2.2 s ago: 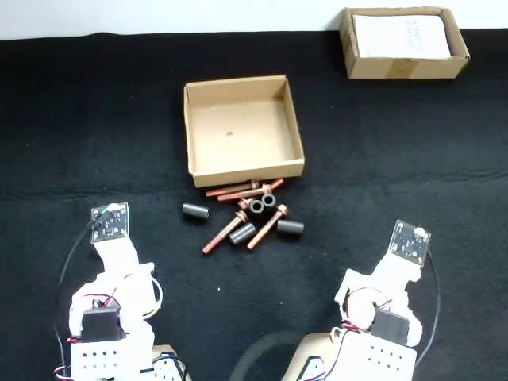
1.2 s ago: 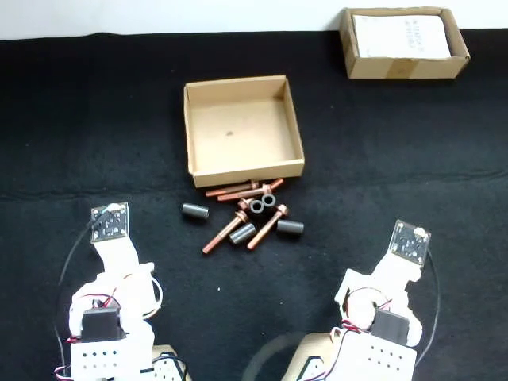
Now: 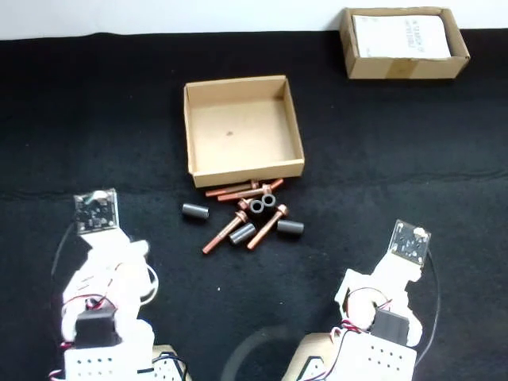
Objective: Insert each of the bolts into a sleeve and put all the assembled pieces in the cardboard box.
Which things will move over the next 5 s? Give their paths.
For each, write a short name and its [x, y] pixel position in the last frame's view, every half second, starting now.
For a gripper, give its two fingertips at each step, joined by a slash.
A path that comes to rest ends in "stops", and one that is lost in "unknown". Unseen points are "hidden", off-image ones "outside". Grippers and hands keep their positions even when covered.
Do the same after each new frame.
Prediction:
left gripper: [119, 235]/[129, 235] [128, 229]/[152, 237] [138, 223]/[175, 240] [143, 221]/[187, 241] [147, 218]/[190, 239] [154, 200]/[191, 222] [154, 188]/[187, 206] [152, 187]/[180, 202] stops
right gripper: [373, 276]/[383, 279] [373, 276]/[383, 279] [373, 276]/[383, 279] [379, 268]/[389, 270] [384, 254]/[395, 253] [341, 234]/[357, 223] [278, 224]/[297, 200] [269, 223]/[284, 197] [274, 228]/[286, 203] [280, 233]/[289, 209] [286, 236]/[291, 216]

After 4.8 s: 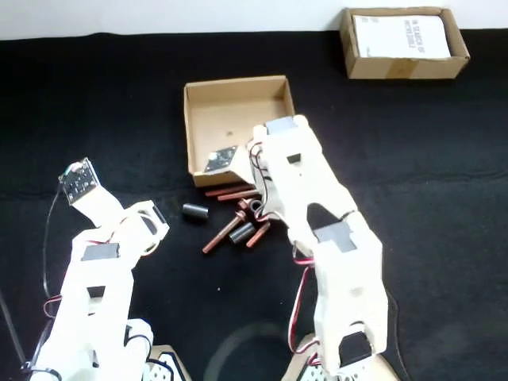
copper flange bolt: [268, 226] [268, 226] [268, 226] [268, 226] [268, 226] [268, 226] [268, 226] [268, 226] [271, 225] [273, 224] [278, 202]
left gripper: [152, 187]/[181, 202] [152, 187]/[181, 202] [153, 188]/[184, 206] [159, 194]/[195, 217] [171, 202]/[207, 225] [202, 203]/[234, 225] [233, 205]/[262, 226] [264, 206]/[289, 226] [268, 209]/[287, 223] [272, 211]/[285, 221] [279, 192]/[288, 198]
right gripper: [283, 237]/[291, 213] [289, 234]/[292, 220] [302, 206]/[306, 192] [370, 141]/[384, 133] [487, 206]/[504, 209] [485, 236]/[500, 242] [483, 266]/[496, 274] [481, 295]/[491, 307] [478, 294]/[489, 305] [475, 292]/[486, 304] [438, 278]/[452, 285]

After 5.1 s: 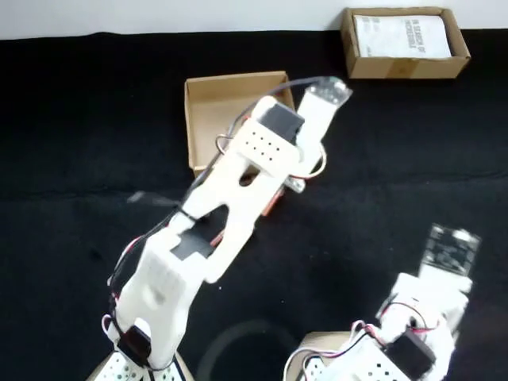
grey metal sleeve: hidden hidden [318, 196] [314, 212] [315, 211] [315, 211] [315, 211] hidden [319, 222] [317, 202] hidden
copper flange bolt: [280, 192] [260, 194] [229, 217] [267, 171] [306, 140] [318, 155] [319, 180] [317, 204] [318, 221] [315, 184] [306, 117]
left gripper: [281, 182]/[291, 188] [259, 185]/[270, 192] [222, 213]/[236, 223] [260, 161]/[277, 172] [299, 133]/[317, 141] [311, 148]/[328, 156] [313, 174]/[329, 181] [304, 198]/[330, 215] [290, 214]/[341, 252] [197, 204]/[230, 233] [103, 178]/[116, 183]
right gripper: [421, 271]/[436, 276] [357, 222]/[374, 221] [307, 194]/[328, 192] [303, 210]/[324, 208] [304, 210]/[325, 209] [304, 210]/[325, 209] [304, 210]/[325, 209] [305, 212]/[326, 212] [306, 217]/[330, 217] [303, 182]/[326, 182] [293, 118]/[312, 115]

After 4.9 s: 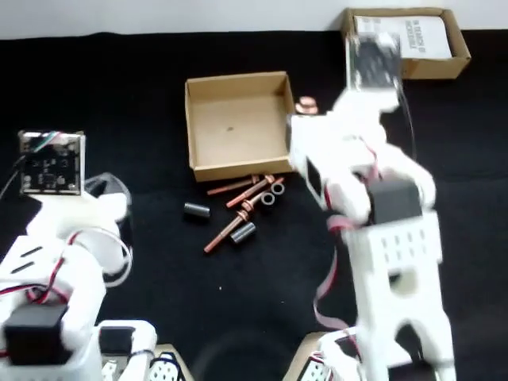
copper flange bolt: [306, 117] hidden hidden hidden hidden hidden [255, 164] [255, 164] hidden hidden [255, 164]
left gripper: [103, 176]/[117, 182] [105, 185]/[114, 188] [110, 205]/[121, 206] [110, 205]/[121, 206] [110, 205]/[121, 206] [110, 205]/[121, 206] [110, 205]/[121, 206] [110, 205]/[121, 206] [110, 205]/[121, 206] [111, 207]/[121, 209] [118, 219]/[129, 221]
right gripper: [296, 119]/[317, 117] [282, 113]/[295, 106] [265, 135]/[271, 121] [256, 163]/[260, 141] [255, 186]/[259, 161] [255, 217]/[258, 190] [248, 245]/[248, 219] [243, 245]/[240, 224] [246, 227]/[242, 213] [257, 166]/[260, 151] [303, 134]/[316, 123]

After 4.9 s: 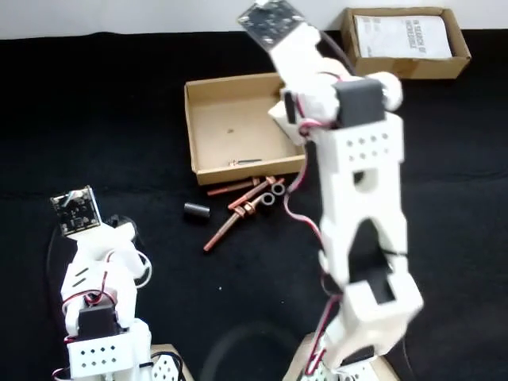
grey metal sleeve: hidden [355, 171] [412, 221] hidden hidden hidden hidden hidden hidden [285, 226] [276, 227]
copper flange bolt: [225, 229] [225, 229] [225, 229] hidden [225, 229] [226, 230] [224, 219] [228, 202] [249, 185] [268, 172] [277, 167]
left gripper: [113, 216]/[124, 217] [137, 231]/[148, 234] [175, 231]/[186, 236] [212, 231]/[234, 251] [228, 220]/[256, 247] [228, 217]/[246, 231] [226, 209]/[236, 216] [229, 191]/[240, 198] [244, 174]/[259, 183] [259, 162]/[277, 171] [268, 159]/[286, 166]
right gripper: [293, 123]/[304, 112] [344, 177]/[366, 167] [402, 222]/[423, 221] [439, 252]/[457, 256] [451, 263]/[467, 269] [452, 265]/[468, 271] [424, 259]/[440, 263] [372, 248]/[390, 247] [315, 234]/[335, 231] [274, 226]/[296, 222] [266, 227]/[286, 222]

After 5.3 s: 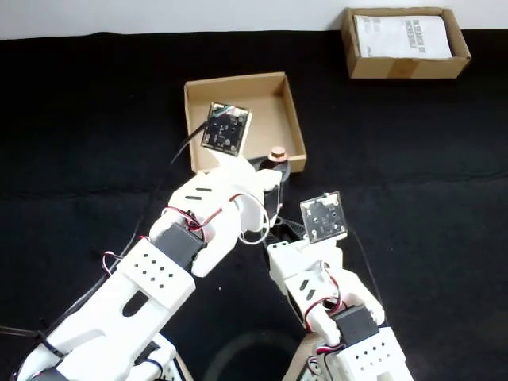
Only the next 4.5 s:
copper flange bolt: hidden hidden hidden hidden [255, 164] [255, 164] [255, 164] [255, 164] [255, 166] [257, 179]
grey metal sleeve: [275, 226] hidden hidden hidden [294, 204] [289, 149] hidden hidden hidden hidden
copper flange bolt: [277, 167] [277, 180] [276, 192] [283, 208] [294, 203] [289, 147] hidden hidden hidden hidden
square open cardboard box: [244, 128] [244, 128] [244, 128] [244, 128] [244, 128] [244, 128] [244, 128] [244, 128] [244, 128] [245, 142]
copper flange bolt: hidden hidden hidden [234, 187] [234, 187] [234, 187] [234, 187] [234, 187] [234, 187] [236, 201]
copper flange bolt: hidden hidden hidden [252, 193] [252, 193] [252, 193] [252, 193] [252, 193] [252, 193] [254, 208]
copper flange bolt: hidden hidden hidden [264, 196] [264, 196] [264, 196] [264, 196] [264, 196] [264, 196] [268, 209]
left gripper: [268, 159]/[287, 166] [268, 172]/[286, 179] [268, 185]/[286, 192] [271, 196]/[302, 212] [262, 191]/[314, 220] [184, 177]/[215, 194] [121, 182]/[134, 188] [94, 202]/[106, 203] [84, 190]/[94, 192] [86, 190]/[96, 192]
right gripper: [266, 225]/[286, 221] [267, 224]/[287, 219] [268, 222]/[288, 218] [274, 219]/[294, 215] [283, 202]/[306, 199] [277, 148]/[301, 144] [269, 123]/[287, 115] [264, 129]/[273, 115] [256, 163]/[260, 148] [256, 179]/[260, 157]

